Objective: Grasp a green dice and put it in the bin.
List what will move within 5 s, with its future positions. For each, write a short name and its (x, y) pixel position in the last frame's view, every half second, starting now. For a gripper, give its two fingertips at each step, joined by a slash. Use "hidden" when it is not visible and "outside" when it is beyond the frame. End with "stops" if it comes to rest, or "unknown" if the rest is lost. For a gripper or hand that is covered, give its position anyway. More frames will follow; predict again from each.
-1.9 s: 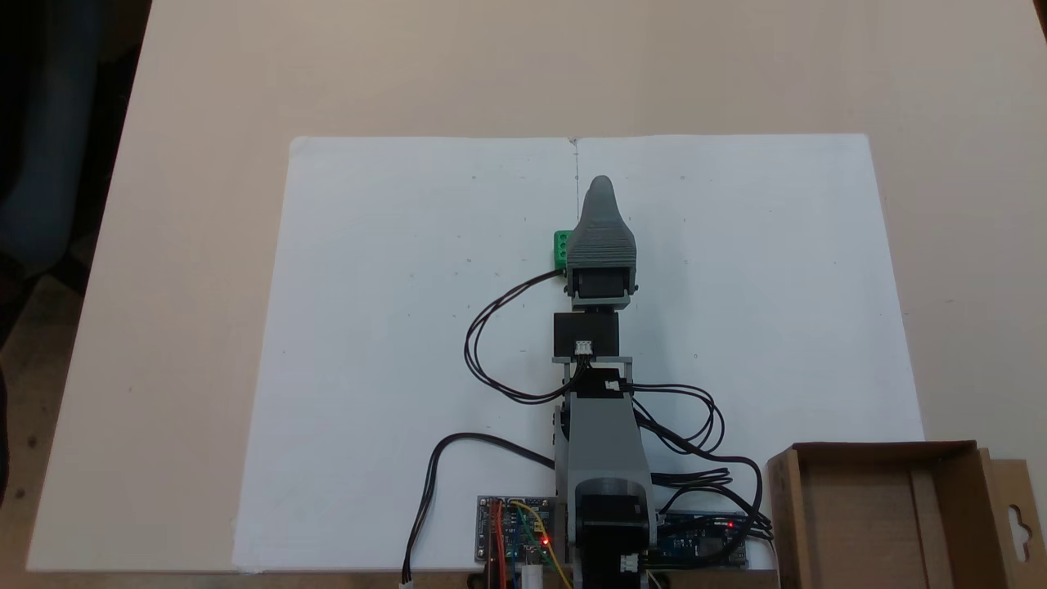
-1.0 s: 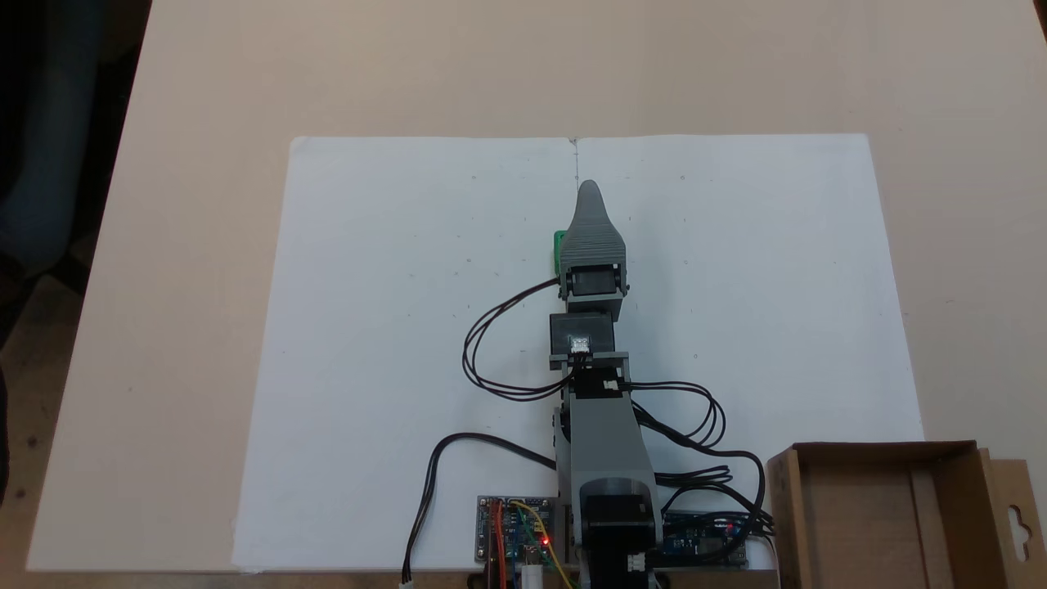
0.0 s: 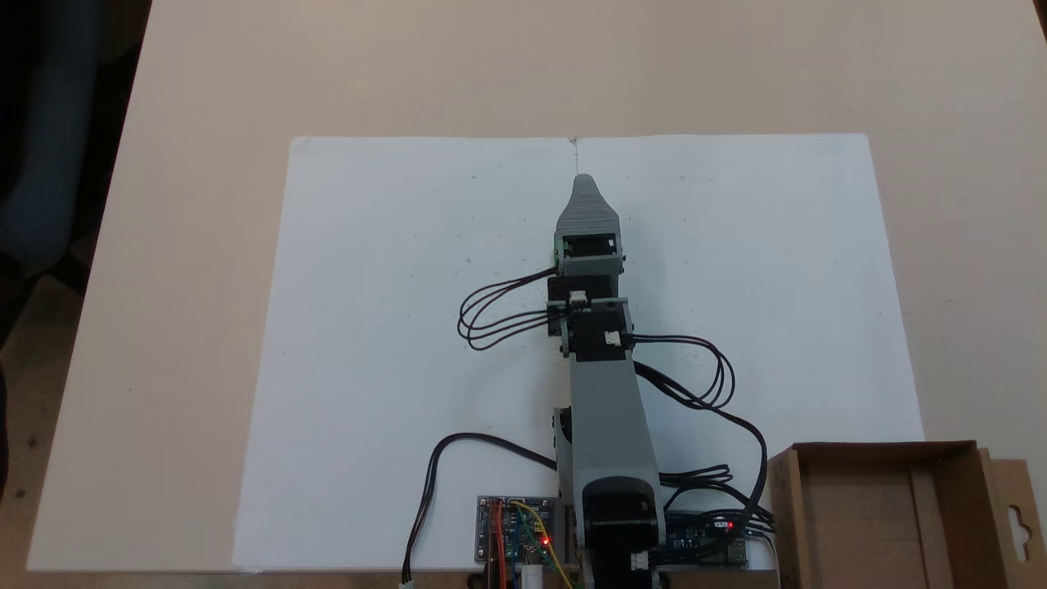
gripper: (583, 122)/(579, 161) (581, 101)/(579, 158) (565, 130)/(572, 190) (567, 129)/(574, 185) (566, 138)/(572, 192) (562, 153)/(570, 205) (561, 151)/(569, 201) (556, 150)/(565, 200) (557, 160)/(564, 198) (570, 164)/(574, 190) (827, 90)/(813, 120)

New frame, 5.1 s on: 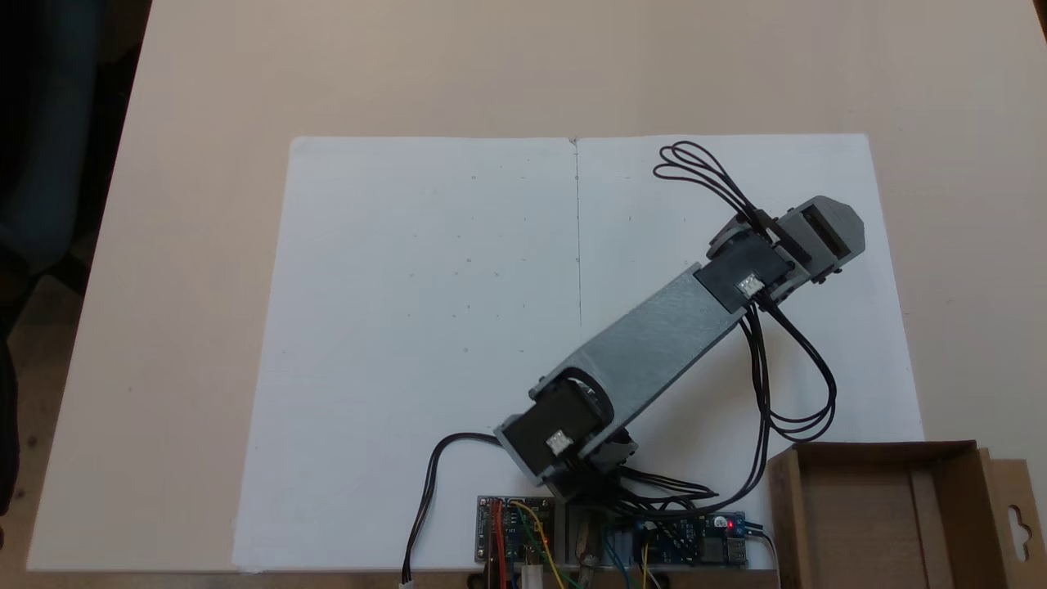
gripper: (902, 132)/(882, 160) outside/(1037, 433) outside/(1035, 566) outside outside outside/(873, 55) (627, 13)/(620, 70) (603, 132)/(599, 173) (595, 192)/(591, 224) (599, 182)/(594, 204) (590, 186)/(585, 195)

